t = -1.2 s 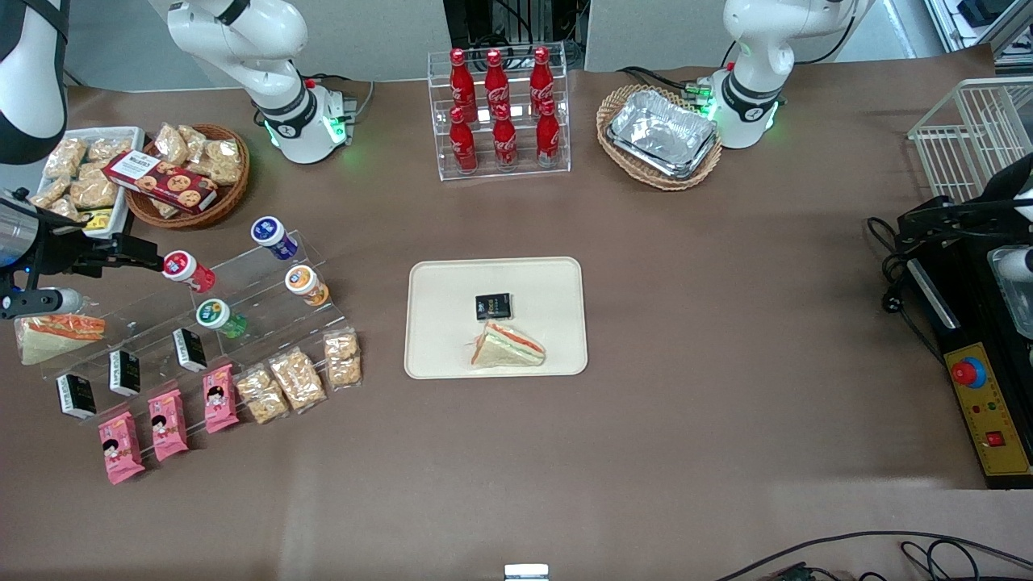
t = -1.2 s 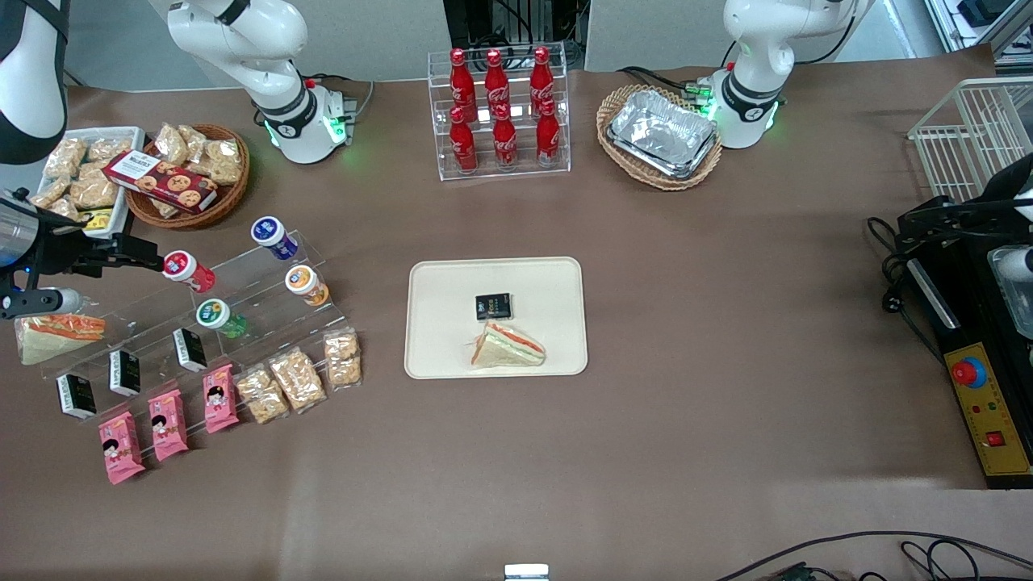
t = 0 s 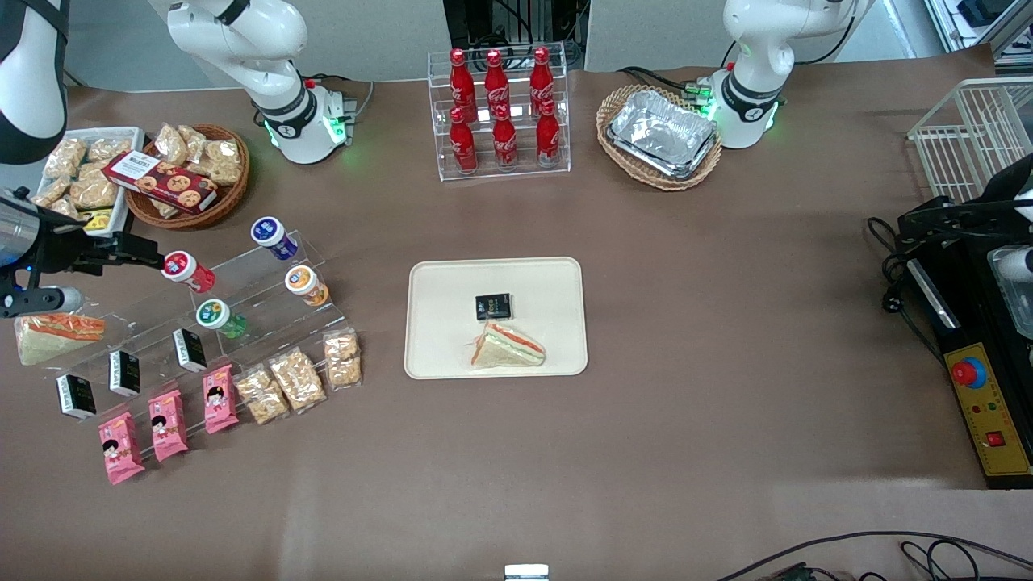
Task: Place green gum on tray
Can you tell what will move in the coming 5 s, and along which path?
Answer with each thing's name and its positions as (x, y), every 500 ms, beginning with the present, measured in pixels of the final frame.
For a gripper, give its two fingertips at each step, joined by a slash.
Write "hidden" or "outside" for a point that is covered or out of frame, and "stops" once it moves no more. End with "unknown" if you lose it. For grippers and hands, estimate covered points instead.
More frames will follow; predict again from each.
green gum bottle: (221, 318) (221, 318) (221, 318) (221, 318) (221, 318) (221, 318) (221, 318) (218, 322) (181, 311) (188, 289) (259, 280)
gripper: (106, 269)/(162, 263) (120, 272)/(174, 260) (154, 292)/(204, 279) (170, 312)/(216, 298) (184, 318)/(228, 304) (197, 319)/(231, 308) (199, 322)/(232, 311) (200, 323)/(228, 313) (161, 317)/(191, 304) (113, 280)/(148, 266) (250, 265)/(285, 257)

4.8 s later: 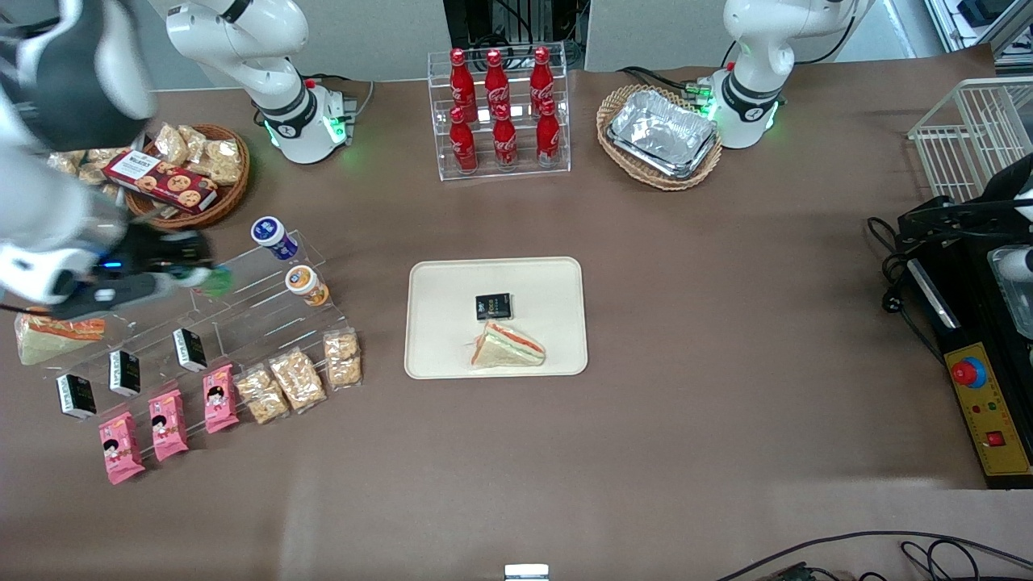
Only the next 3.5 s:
green gum bottle: (205, 278) (320, 283) (395, 290) (425, 293) (433, 300) stops
gripper: (174, 274)/(209, 263) (304, 272)/(336, 266) (377, 283)/(406, 279) (414, 284)/(441, 282) (421, 299)/(447, 297) (421, 302)/(448, 301) (392, 316)/(434, 315) (281, 318)/(331, 313)

